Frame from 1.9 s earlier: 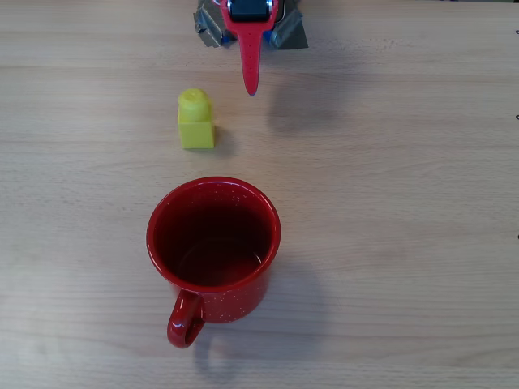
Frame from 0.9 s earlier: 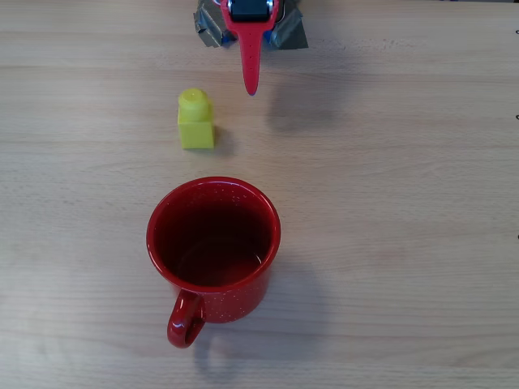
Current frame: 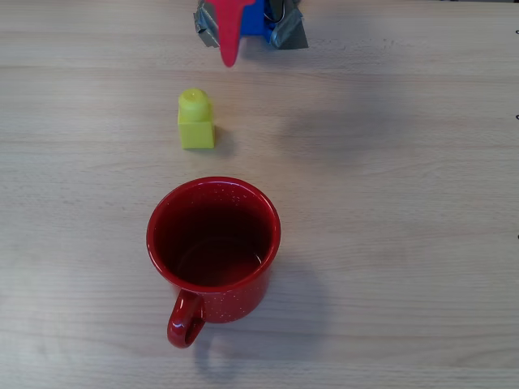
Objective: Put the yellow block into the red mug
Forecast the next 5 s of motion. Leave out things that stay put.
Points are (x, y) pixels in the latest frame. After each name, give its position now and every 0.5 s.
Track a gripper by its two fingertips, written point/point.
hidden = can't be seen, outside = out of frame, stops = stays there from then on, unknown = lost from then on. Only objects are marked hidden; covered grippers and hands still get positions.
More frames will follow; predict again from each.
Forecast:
yellow block: (196, 120) (196, 120) (196, 120) (196, 120) (196, 120) (196, 120) (196, 122) (195, 118) (195, 98) (193, 79) (196, 110)
red and blue gripper: (229, 66)/(230, 64) (197, 70)/(201, 68) (154, 108)/(178, 64) (165, 122)/(187, 69) (174, 140)/(194, 82) (183, 161)/(199, 100) (188, 168)/(201, 113) (193, 144)/(200, 112) (193, 124)/(200, 93) (187, 109)/(197, 80) (187, 143)/(199, 112)

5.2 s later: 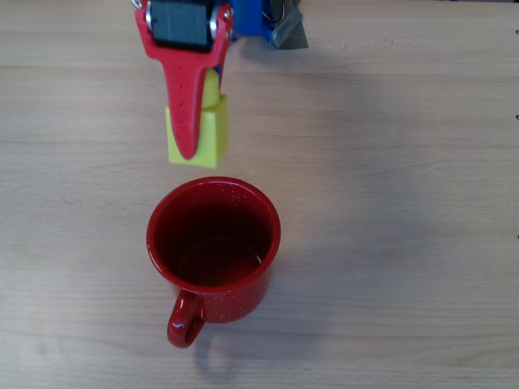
yellow block: (197, 122) (213, 173) (219, 226) (222, 260) stops
red and blue gripper: (187, 157)/(200, 125) (204, 209)/(215, 174) (198, 251)/(222, 205) (176, 269)/(222, 208) (170, 268)/(219, 207) (180, 228)/(217, 187) (211, 142)/(217, 141) (223, 105)/(227, 106) (235, 68)/(238, 71) (245, 67)/(246, 70) (253, 91)/(254, 93)

